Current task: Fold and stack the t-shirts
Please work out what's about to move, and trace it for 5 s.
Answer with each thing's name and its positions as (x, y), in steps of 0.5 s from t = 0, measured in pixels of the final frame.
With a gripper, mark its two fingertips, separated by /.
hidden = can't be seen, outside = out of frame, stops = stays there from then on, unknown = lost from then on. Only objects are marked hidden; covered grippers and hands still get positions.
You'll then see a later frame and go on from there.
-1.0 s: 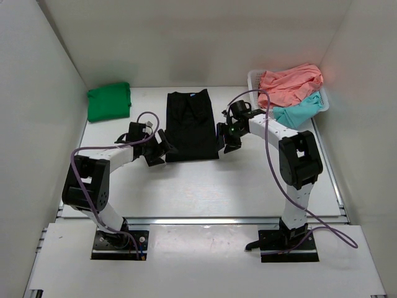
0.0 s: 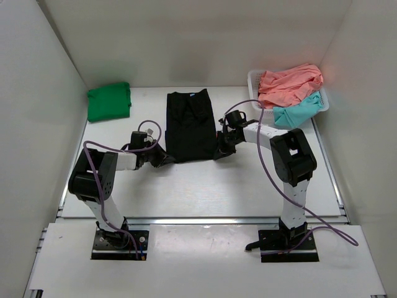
black t-shirt: (192, 127) (199, 145) (203, 151) (205, 138) (205, 128) (205, 128) (205, 128) (204, 131) (184, 123) (158, 109) (127, 98)
robot's left gripper: (174, 160)/(174, 160) (173, 180)/(173, 180) (174, 172)/(174, 172) (181, 125)/(182, 125) (170, 124)/(178, 112) (174, 113)/(188, 107) (180, 128)/(196, 128) (188, 134)/(188, 134) (170, 127)/(171, 127) (147, 100)/(148, 100) (112, 86)/(113, 85)
robot's right gripper: (214, 158)/(215, 158) (217, 184)/(219, 184) (229, 177)/(231, 177) (228, 126)/(230, 127) (234, 109)/(239, 111) (233, 117)/(238, 119) (239, 115)/(244, 116) (244, 114)/(249, 116) (249, 119)/(254, 120) (246, 121)/(250, 122) (231, 129)/(235, 130)

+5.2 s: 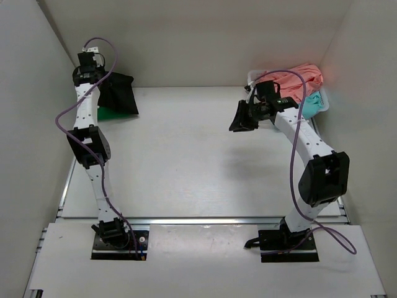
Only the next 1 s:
robot's left gripper: (104, 85)/(105, 84) (96, 91)/(96, 91) (89, 92)/(104, 84)
robot's right gripper: (230, 129)/(234, 130) (224, 126)/(227, 127) (225, 138)/(229, 139)

